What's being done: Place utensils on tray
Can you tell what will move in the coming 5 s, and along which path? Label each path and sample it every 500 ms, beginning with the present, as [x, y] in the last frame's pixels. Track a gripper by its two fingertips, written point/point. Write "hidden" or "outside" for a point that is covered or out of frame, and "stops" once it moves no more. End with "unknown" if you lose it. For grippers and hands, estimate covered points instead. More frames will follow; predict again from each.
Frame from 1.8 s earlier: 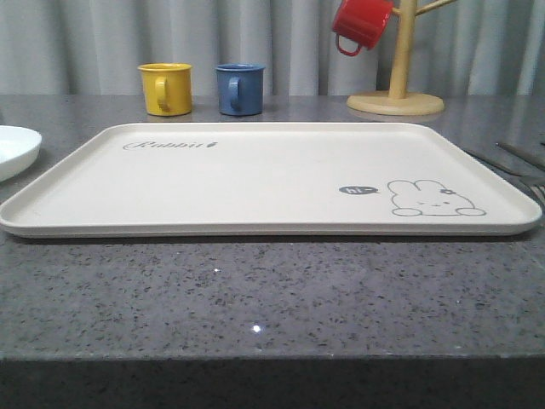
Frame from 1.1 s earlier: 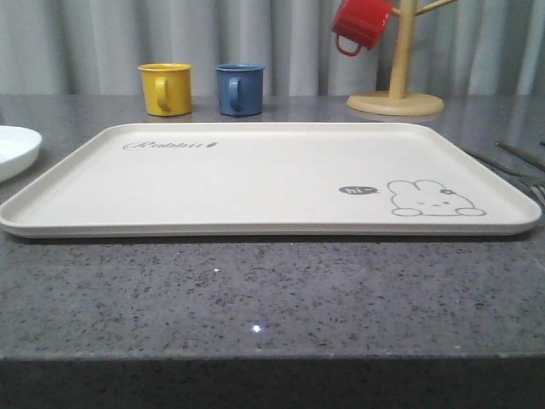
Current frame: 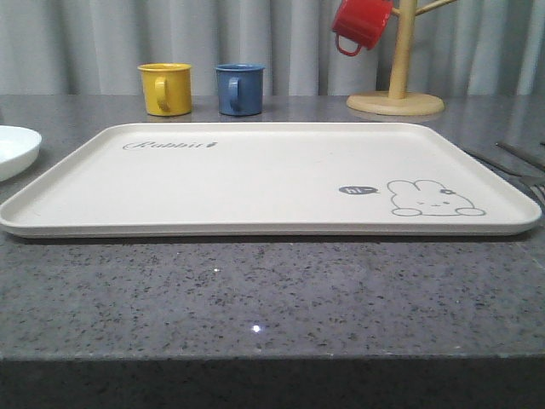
white round plate: [14, 152] [14, 152] [14, 152] [14, 152] [14, 152] [14, 152] [13, 148] [12, 125] [10, 103] [59, 97] [113, 131]
robot's left gripper: outside outside outside outside outside outside outside outside outside outside [213, 104]/[214, 105]

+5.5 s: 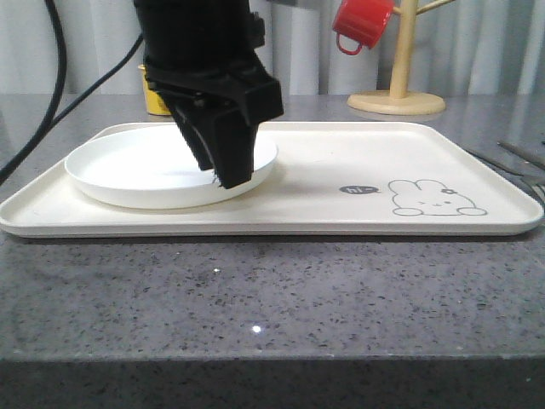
robot's left gripper: [220, 150]/[233, 164] [154, 33]/[174, 42] outside outside outside outside outside stops
robot's right gripper: outside outside outside outside outside outside outside outside outside outside [521, 125]/outside

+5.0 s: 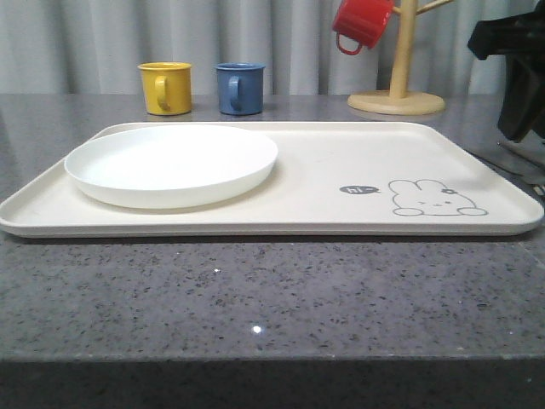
metal fork: [516, 175] [517, 174] [518, 157] [505, 107] [433, 137] [361, 168] [335, 179] stops
pair of metal chopsticks: [527, 157] [527, 157] [527, 157] [527, 157] [527, 157] [527, 157] [527, 157] [527, 157] [527, 157] [532, 154] [502, 104]
robot's right gripper: [522, 124]/outside [501, 169]/[536, 171] [514, 169]/[521, 169] [524, 94]/[533, 94] [358, 120]/[366, 121] [335, 159]/[342, 159] [335, 118]/[369, 120] [519, 93]/outside outside outside [540, 82]/outside

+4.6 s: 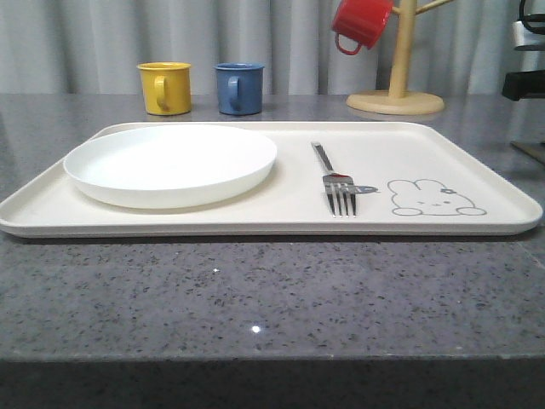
pair of metal chopsticks: [533, 153] [497, 97] [408, 178] [396, 180] stops
metal spoon: [542, 144] [542, 144] [542, 144] [542, 144] [542, 144] [542, 144] [528, 114] [513, 85] [485, 74] [475, 119] [465, 164]
robot's right gripper: outside [515, 83]/[533, 84] [403, 163]/[419, 165] [390, 129]/[421, 131] outside outside outside outside [452, 41]/[461, 43] [437, 137]/[446, 138] [428, 154]/[450, 156]

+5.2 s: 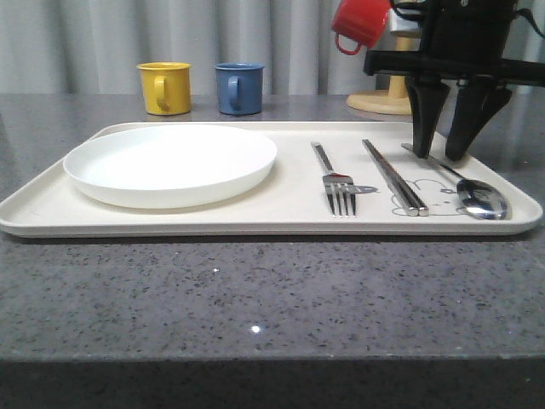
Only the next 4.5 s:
robot's right gripper: [422, 149]/[454, 153] outside outside outside outside outside outside outside outside outside

